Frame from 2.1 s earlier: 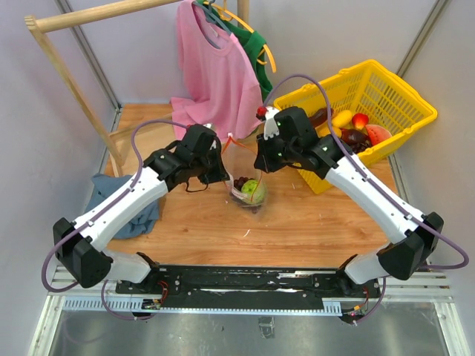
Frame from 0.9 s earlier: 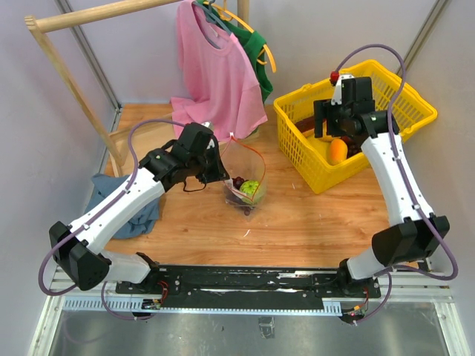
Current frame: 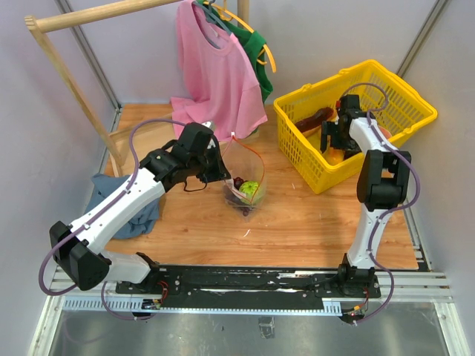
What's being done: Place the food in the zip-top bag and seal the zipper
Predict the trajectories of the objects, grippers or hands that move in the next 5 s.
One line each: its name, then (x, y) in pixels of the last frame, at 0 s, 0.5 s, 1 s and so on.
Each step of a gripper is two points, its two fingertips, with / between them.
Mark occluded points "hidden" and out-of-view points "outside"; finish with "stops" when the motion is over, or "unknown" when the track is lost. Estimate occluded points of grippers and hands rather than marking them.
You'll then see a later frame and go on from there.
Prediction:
clear zip-top bag with orange zipper: (244, 175) (243, 175) (243, 175) (243, 175) (243, 175) (243, 175) (243, 177) (243, 178) (243, 177) (242, 177) (233, 183)
orange-yellow mango: (337, 152) (333, 152) (337, 138) (334, 120) (291, 123) (239, 152) (237, 163) (234, 172) (232, 172) (229, 172) (224, 170)
bumpy green fruit: (250, 191) (249, 191) (249, 191) (249, 191) (250, 191) (250, 191) (251, 190) (252, 189) (251, 188) (250, 188) (232, 198)
dark purple grape bunch: (238, 196) (238, 196) (238, 196) (238, 196) (238, 196) (238, 196) (238, 197) (238, 198) (238, 198) (237, 198) (217, 201)
robot's left gripper: (230, 176)/(230, 176) (229, 177)/(229, 177) (228, 178)/(228, 178) (229, 177)/(229, 177) (230, 177)/(230, 177) (231, 177)/(231, 177) (230, 176)/(230, 176) (230, 179)/(230, 179) (230, 178)/(230, 178) (228, 177)/(228, 177) (220, 168)/(220, 168)
robot's right gripper: (324, 152)/(346, 154) (324, 157)/(340, 159) (326, 150)/(341, 152) (331, 127)/(348, 129) (279, 137)/(295, 131) (233, 171)/(245, 161) (232, 174)/(244, 165) (224, 168)/(242, 157) (245, 160)/(264, 148) (257, 165)/(257, 165) (264, 153)/(269, 150)

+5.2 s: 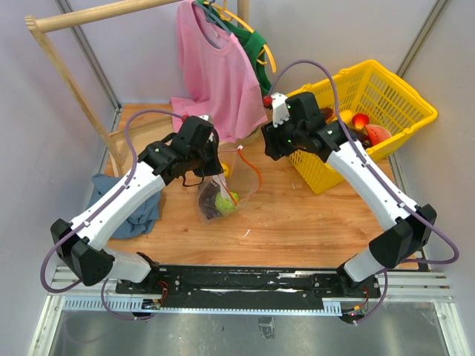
clear zip-top bag with orange zipper: (229, 185) (234, 185) (238, 184) stops
orange-yellow mango: (223, 170) (230, 170) (238, 170) (244, 168) (242, 170) stops
purple sweet potato: hidden hidden hidden hidden hidden (315, 148) (311, 148) (295, 157) (279, 165) (263, 174) (247, 183)
bumpy green fruit: (226, 202) (233, 202) (240, 201) (245, 198) (244, 199) (243, 200) stops
dark purple grape bunch: (211, 202) (218, 200) (225, 197) (232, 191) (228, 195) (227, 197) (226, 200) stops
robot's left gripper: (222, 169)/(222, 169) (224, 171)/(224, 171) (229, 167)/(229, 167) (230, 176)/(230, 176) (231, 172)/(231, 172) (231, 171)/(231, 171) (231, 171)/(231, 171) (234, 170)/(234, 170) stops
robot's right gripper: (267, 152)/(278, 145) (305, 121)/(321, 117) (303, 133)/(318, 131) (292, 149)/(306, 148) (290, 151)/(302, 150) (300, 152)/(310, 151) (316, 132)/(328, 133) (302, 132)/(315, 130) (253, 157)/(264, 152) (240, 170)/(251, 165) (244, 170)/(261, 163)

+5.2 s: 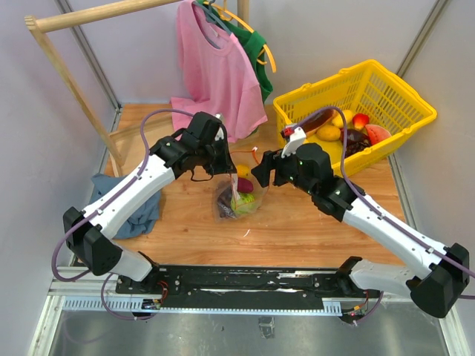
clear zip-top bag with orange zipper: (240, 184) (245, 178) (252, 170) (245, 179) stops
orange-yellow mango: (241, 172) (248, 166) (258, 158) (239, 169) stops
purple sweet potato: (242, 185) (248, 180) (256, 173) (243, 182) stops
red grape bunch: (357, 150) (357, 150) (357, 150) (357, 150) hidden (357, 150) (357, 150) (352, 151) (347, 152) (347, 152) (341, 152)
bumpy green fruit: (243, 203) (252, 199) (264, 192) (251, 200) stops
dark purple grape bunch: (226, 202) (239, 198) (257, 192) (237, 203) stops
robot's right gripper: (253, 170)/(270, 164) (264, 178)/(264, 177) (260, 153)/(261, 153) (264, 158)/(269, 156) (290, 137)/(312, 130) (328, 134)/(355, 132) (338, 148)/(363, 147) (330, 159)/(353, 159) (327, 149)/(345, 149) (331, 156)/(347, 156) (335, 157)/(336, 157)

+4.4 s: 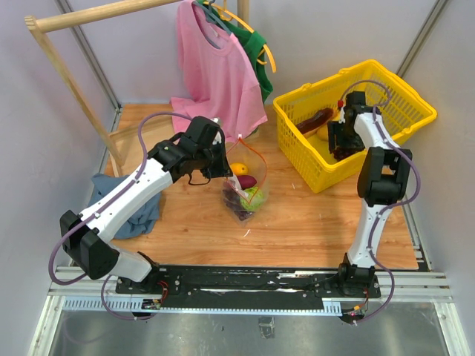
red grape bunch: (347, 152) (342, 152) (335, 146) (333, 129) (327, 114) (296, 116) (246, 152) (246, 159) (247, 168) (247, 172) (248, 172)
robot's right gripper: (332, 152)/(349, 152) (336, 157)/(337, 157) (334, 144)/(335, 144) (335, 124)/(335, 124) (330, 108)/(331, 108) (299, 111)/(299, 111) (249, 149)/(250, 148) (249, 158)/(249, 158) (245, 166)/(247, 165) (236, 157)/(245, 153) (257, 163)/(272, 154)

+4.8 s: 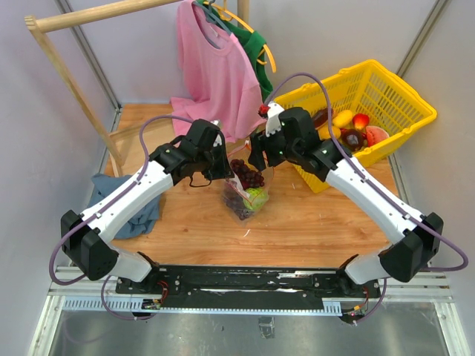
clear zip-top bag with orange zipper: (247, 182) (250, 176) (253, 171) (251, 176) (249, 180) stops
orange-yellow mango: hidden hidden (257, 156) (252, 162) (247, 168) stops
purple sweet potato: hidden hidden (254, 177) (249, 181) (245, 185) stops
red grape bunch: (247, 174) (249, 169) (250, 163) (247, 169) (245, 174) stops
dark red apple: (353, 140) (353, 140) (353, 140) hidden hidden hidden (353, 140) (353, 139) (352, 138) (351, 129) (335, 122)
bumpy green fruit: (255, 199) (261, 194) (266, 190) (261, 195) (257, 199) stops
dark purple grape bunch: (238, 204) (251, 201) (263, 198) (253, 202) (244, 205) stops
robot's right gripper: (249, 160)/(264, 152) (267, 166)/(268, 165) (260, 147)/(260, 147) (265, 153)/(270, 150) (286, 133)/(306, 124) (333, 124)/(359, 121) (343, 133)/(368, 133) (336, 143)/(357, 142) (337, 143)/(356, 143) (340, 128)/(361, 130) (326, 116)/(348, 116)

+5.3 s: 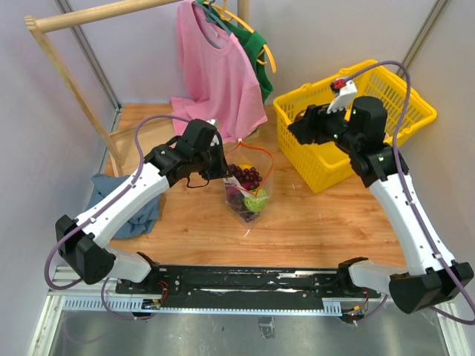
clear zip-top bag with orange zipper: (249, 181) (249, 182) (249, 183) (249, 183) (249, 183) (247, 181) (247, 178) (240, 190) stops
orange-yellow mango: (244, 169) hidden hidden hidden (244, 171) (244, 169) (243, 165) (234, 176) stops
purple sweet potato: (240, 188) (239, 189) (238, 190) (237, 190) (237, 190) (236, 189) (240, 185) (226, 194) stops
red grape bunch: (245, 177) (244, 177) (243, 177) (243, 177) (243, 177) (241, 176) (241, 171) (231, 181) stops
dark red apple: (305, 122) (272, 144) (250, 167) (252, 172) (254, 177) (253, 181) (248, 183) stops
bumpy green fruit: (256, 200) (256, 200) (256, 200) (256, 201) (255, 202) (255, 202) (253, 200) (244, 207) stops
dark purple grape bunch: (242, 206) (242, 207) (242, 207) (242, 207) (241, 208) (241, 208) (243, 204) (227, 212) (226, 212) stops
robot's right gripper: (290, 126)/(310, 121) (236, 158)/(252, 147) (237, 175)/(253, 165) (238, 177)/(257, 164) (254, 160)/(275, 148) (263, 164)/(263, 164) (257, 158)/(258, 158) (265, 155)/(274, 149) (315, 129)/(337, 124) (331, 123)/(355, 125) (327, 125)/(346, 133)

